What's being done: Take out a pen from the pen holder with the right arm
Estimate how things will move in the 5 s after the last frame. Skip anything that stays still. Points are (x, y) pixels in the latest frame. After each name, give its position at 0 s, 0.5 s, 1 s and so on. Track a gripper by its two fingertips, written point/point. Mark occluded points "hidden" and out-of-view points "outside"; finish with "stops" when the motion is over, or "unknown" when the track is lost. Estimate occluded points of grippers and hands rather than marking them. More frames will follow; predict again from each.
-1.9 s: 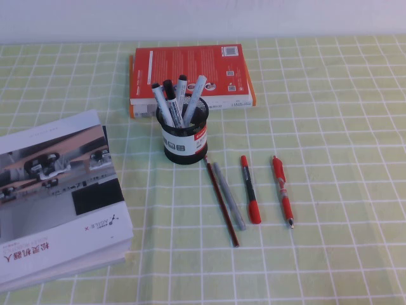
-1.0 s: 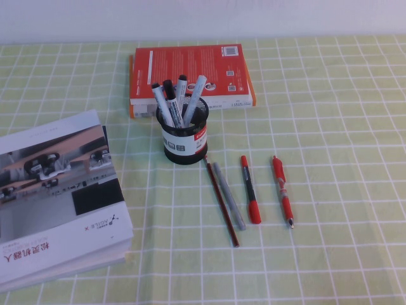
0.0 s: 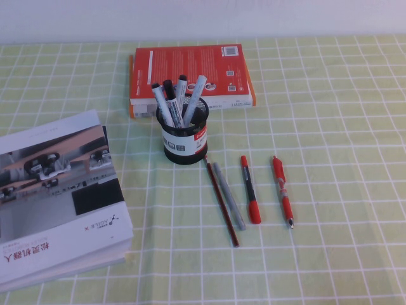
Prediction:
black robot gripper: outside outside outside outside (392, 133)/(397, 119) (274, 145)/(273, 132) (211, 152)/(221, 136) (197, 116)/(206, 99) (186, 93)/(196, 76) (178, 88)/(190, 71) (177, 83)/(191, 69)

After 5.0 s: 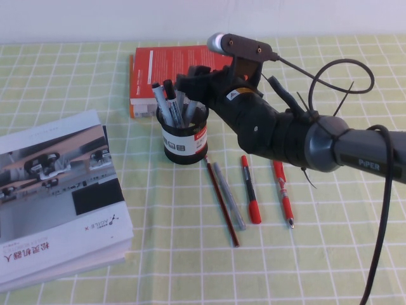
white pen: (191, 111) (191, 111) (186, 111) (185, 106) (186, 91) (236, 138) (269, 184) (263, 192) (263, 193) stops
black robot gripper: (177, 83)/(191, 69) (173, 87)/(189, 73) (173, 86)/(189, 74) (172, 81)/(188, 68) (177, 56)/(190, 50) (225, 93)/(238, 92) (257, 142)/(270, 141) (252, 156)/(266, 154) (252, 158)/(266, 157) (250, 159)/(267, 158) (252, 157)/(264, 154)

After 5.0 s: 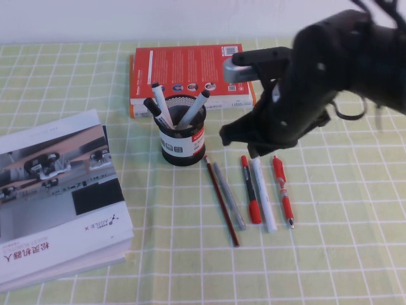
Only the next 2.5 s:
black robot gripper: (252, 157)/(264, 154) (348, 208)/(350, 189) (402, 261)/(392, 233) outside outside outside

